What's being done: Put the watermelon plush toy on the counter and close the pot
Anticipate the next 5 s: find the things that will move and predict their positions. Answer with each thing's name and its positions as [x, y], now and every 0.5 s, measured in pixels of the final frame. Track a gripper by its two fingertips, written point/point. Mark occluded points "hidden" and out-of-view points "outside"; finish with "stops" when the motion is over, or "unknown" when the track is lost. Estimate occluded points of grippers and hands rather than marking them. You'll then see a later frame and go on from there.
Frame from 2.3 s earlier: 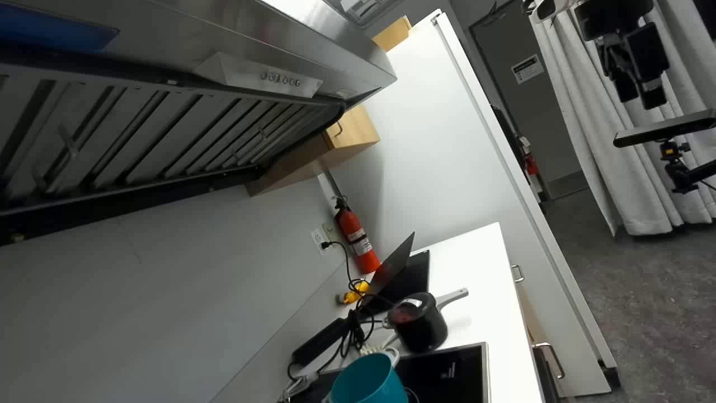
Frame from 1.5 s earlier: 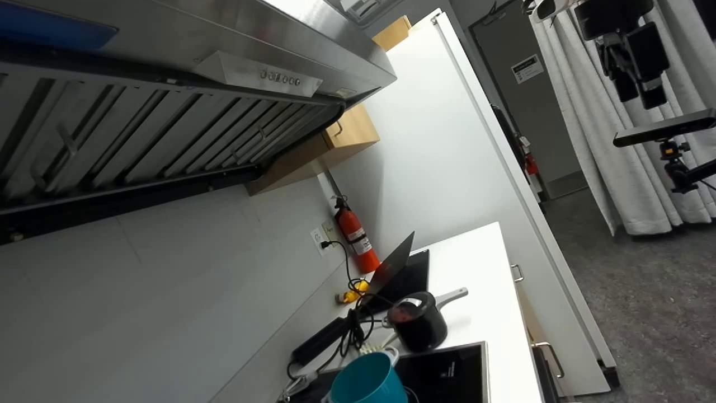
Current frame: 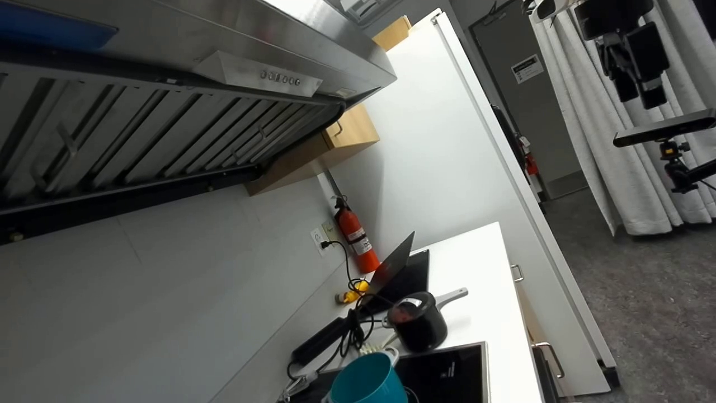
gripper: [631, 98]/[654, 104] [629, 101]/[654, 108] [579, 127]/[602, 139] [528, 165]/[538, 181] [521, 175]/[530, 192] [523, 179]/[533, 196] [497, 198]/[504, 218] [455, 219]/[451, 243] [439, 231]/[431, 255] [439, 231]/[432, 255] [443, 243]/[437, 269]

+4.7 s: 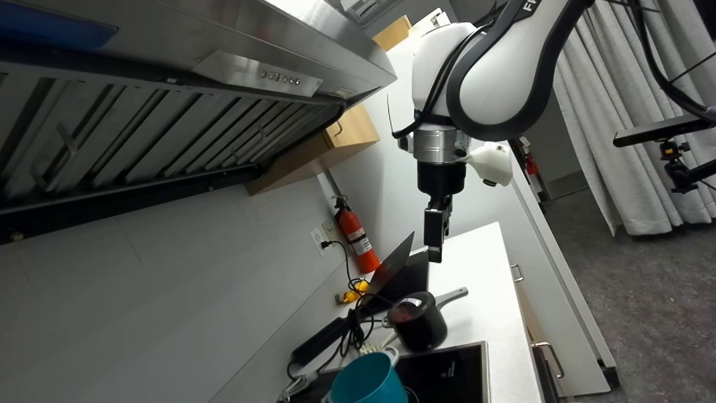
glass pot lid: [409, 308] [409, 308] [409, 308] [409, 308] [409, 308] [410, 308] [410, 306] [410, 305] [411, 304] [407, 297] [401, 288]
gripper: [442, 235]/[435, 260] [440, 247]/[433, 273] [431, 254]/[421, 279] [423, 263]/[411, 288] [414, 265]/[398, 289] [408, 279]/[390, 304] [414, 283]/[398, 308] [412, 292]/[401, 308] [408, 295]/[406, 299] [405, 290]/[402, 294] [393, 274]/[390, 278]

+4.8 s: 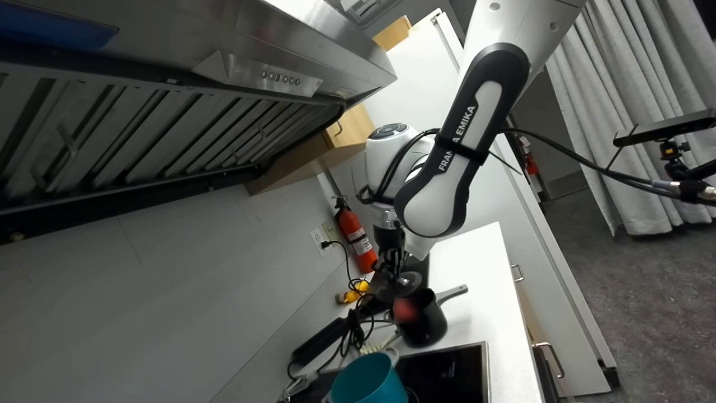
glass pot lid: [399, 287] [405, 290] [428, 307] [443, 332] [460, 353] [465, 358] stops
gripper: [395, 278]/[392, 282] [400, 281]/[397, 284] [421, 299]/[419, 303] [436, 321]/[434, 326] [446, 331]/[442, 342] [450, 319]/[438, 351] [431, 293]/[415, 324] [416, 270]/[394, 296] [416, 281]/[393, 307] [417, 283]/[396, 307] [417, 291]/[397, 313]

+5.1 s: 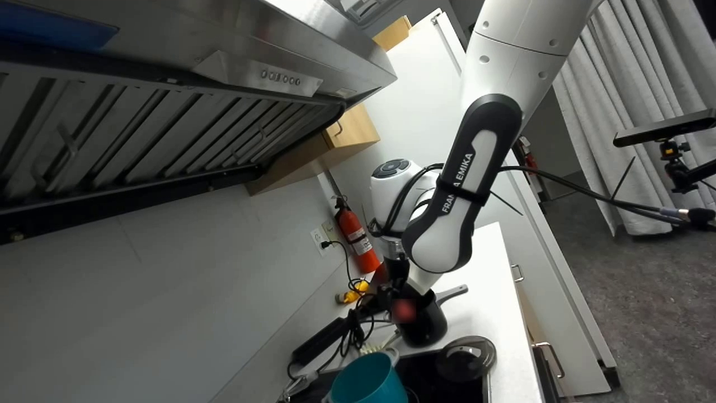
watermelon slice plush toy: [409, 313] [406, 320] [408, 314] [411, 308] [414, 299] [426, 275] [435, 261] [440, 276] [445, 291] stops
gripper: [417, 292]/[397, 314] [418, 305]/[396, 327] [417, 309]/[408, 319] [414, 306]/[412, 308] [398, 288]/[396, 290] [401, 260]/[399, 262] [428, 247]/[426, 249] [446, 256]/[442, 261] [455, 250]/[440, 268] [457, 246]/[437, 270] [439, 251]/[419, 276]

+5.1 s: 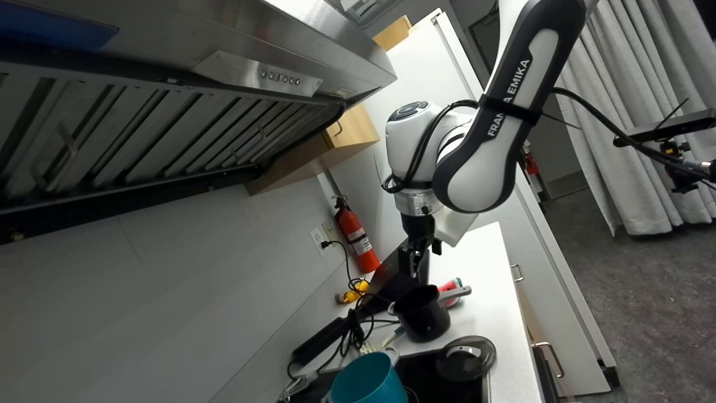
glass pot lid: [465, 358] [465, 358] [465, 358] [465, 358] [465, 358] [465, 358] [465, 358] [463, 356] [461, 355] [449, 341] [434, 324]
gripper: [436, 255]/[416, 281] [437, 276]/[421, 307] [447, 297]/[434, 331] [458, 310]/[446, 347] [468, 317]/[457, 354] [468, 324]/[459, 362] [461, 325]/[451, 361] [460, 333]/[450, 369] [452, 343]/[448, 357] [449, 345]/[447, 350] [432, 326]/[430, 331]

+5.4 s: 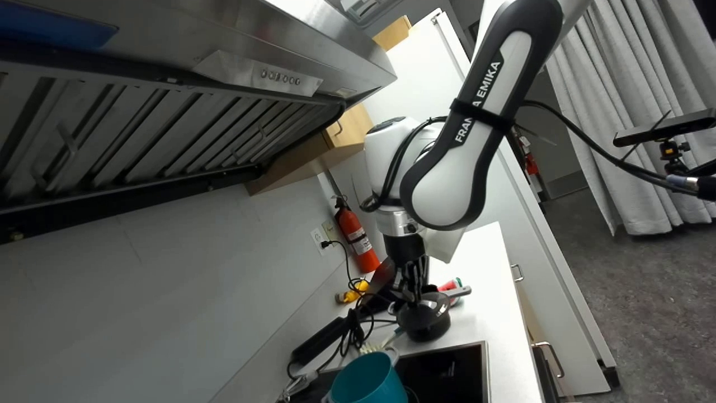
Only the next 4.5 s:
glass pot lid: [423, 311] [417, 295] [415, 290] [414, 290] [412, 291] [413, 294] [414, 297] stops
gripper: [417, 302]/[415, 307] [410, 285]/[407, 289] [410, 280]/[408, 284] [407, 282]/[404, 286] [407, 282]/[404, 286] [409, 282]/[406, 286] [409, 282]/[405, 288] [414, 273]/[398, 294] [415, 268]/[394, 294] [430, 274]/[413, 301]

